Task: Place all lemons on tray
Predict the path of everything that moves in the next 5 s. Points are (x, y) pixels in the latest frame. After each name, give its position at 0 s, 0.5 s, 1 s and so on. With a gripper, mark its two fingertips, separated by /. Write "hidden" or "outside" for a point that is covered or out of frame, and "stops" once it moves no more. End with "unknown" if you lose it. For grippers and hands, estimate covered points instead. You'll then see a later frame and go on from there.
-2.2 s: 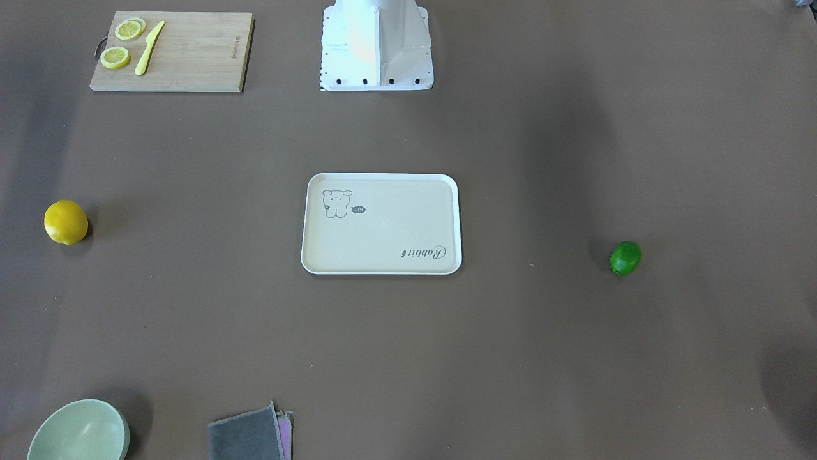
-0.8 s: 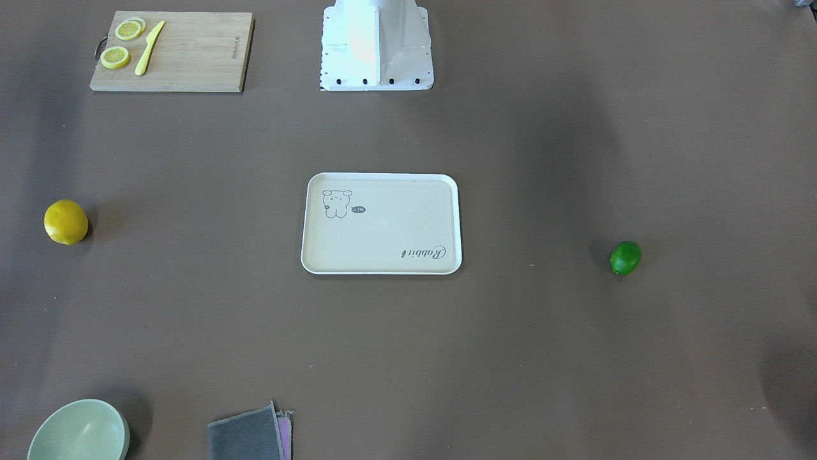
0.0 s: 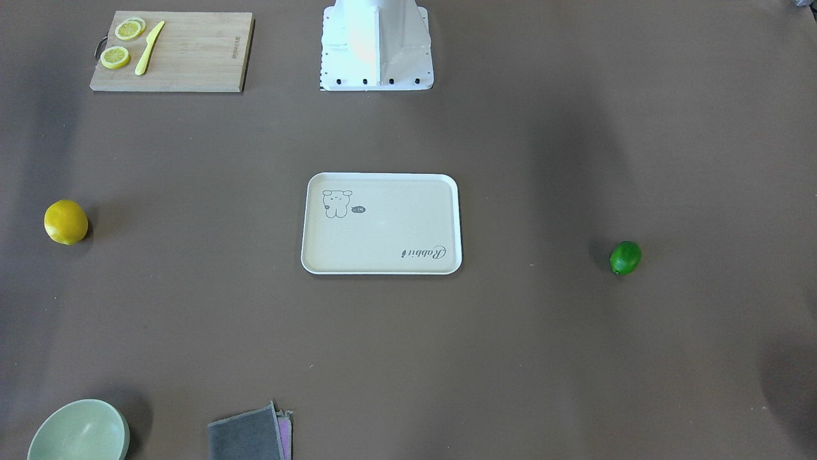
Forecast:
green lime: (625, 258) (625, 258) (625, 258) (625, 258) (625, 258) (625, 258) (615, 258) (591, 259) (505, 252) (451, 250) (425, 251)
robot's left gripper: outside outside (782, 245)/(732, 222) (699, 275)/(654, 256) (664, 273)/(621, 255) (651, 269)/(610, 251) (635, 266)/(605, 252) (607, 265)/(585, 255) (512, 262)/(490, 254) (439, 245)/(417, 239) (458, 246)/(417, 233)
robot's right gripper: outside outside (22, 214)/outside (54, 219)/outside stops

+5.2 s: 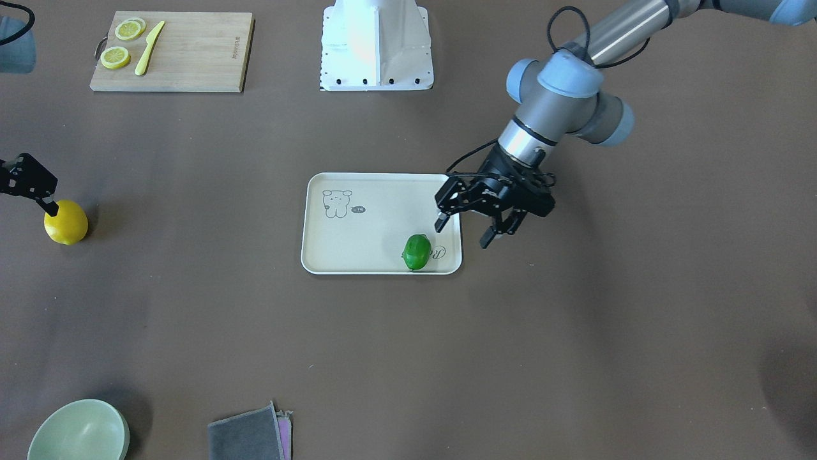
yellow lemon: (66, 222) (66, 222) (66, 222) (65, 224) (65, 226) (94, 221) (162, 223) (247, 228) (331, 232) (341, 234) (345, 236)
robot's left gripper: (483, 247)/(442, 232) (582, 250)/(540, 234) (593, 249)/(552, 234) (593, 249)/(552, 234) (593, 249)/(551, 233) (592, 249)/(551, 233) (591, 249)/(550, 233) (590, 250)/(548, 233) (588, 250)/(547, 233) (597, 251)/(555, 235) (728, 249)/(681, 229)
robot's right gripper: (53, 213)/outside (29, 183)/outside (62, 205)/(8, 221) (84, 216)/(33, 231) (88, 222)/(43, 234) (109, 220)/(74, 230) (232, 218)/(200, 222) (346, 213)/(314, 210) (365, 219)/(320, 216) (302, 207)/(245, 208) (101, 196)/(29, 206)

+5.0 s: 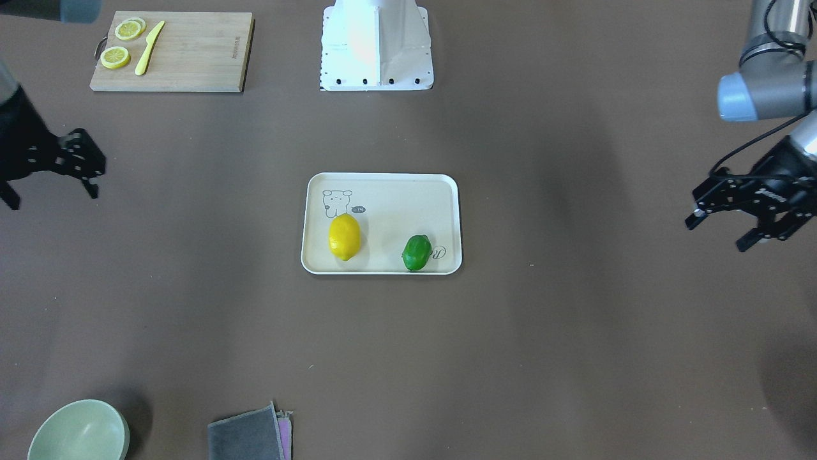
robot's left gripper: (735, 248)/(687, 228) outside outside outside outside stops
robot's right gripper: (95, 195)/(22, 206) outside outside outside outside outside outside outside outside stops

